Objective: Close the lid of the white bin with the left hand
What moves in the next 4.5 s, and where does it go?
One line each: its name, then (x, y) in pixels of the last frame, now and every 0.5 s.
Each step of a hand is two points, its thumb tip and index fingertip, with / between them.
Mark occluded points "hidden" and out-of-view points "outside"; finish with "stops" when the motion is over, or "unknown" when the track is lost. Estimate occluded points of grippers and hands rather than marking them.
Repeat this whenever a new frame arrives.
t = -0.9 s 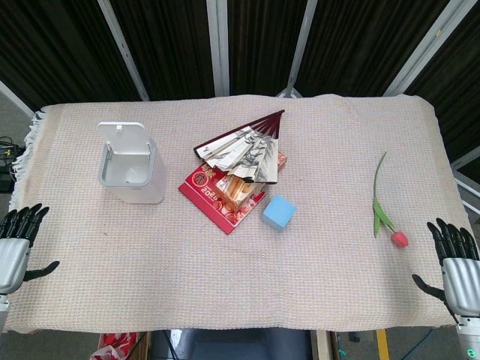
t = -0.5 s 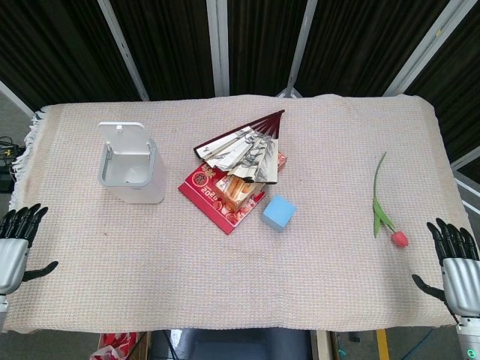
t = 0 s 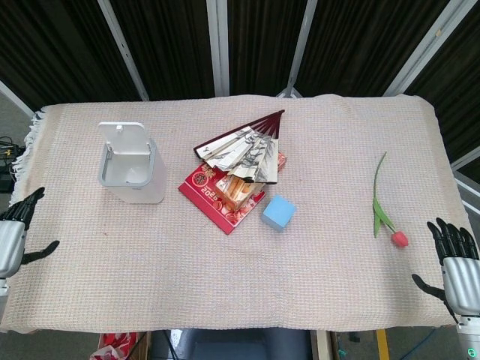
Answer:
white bin lid: (125, 138) (125, 138) (125, 138) (125, 138) (125, 140) (125, 148) (126, 160) stops
left robot hand: (59, 241)/(44, 188) (65, 178)/(70, 142) (97, 147)/(104, 115) (119, 133)/(128, 112) (119, 137)/(131, 126) (117, 155)/(129, 146) (113, 175)/(125, 166) (114, 180)/(127, 169) (116, 182)/(128, 171) (120, 176)/(127, 143)

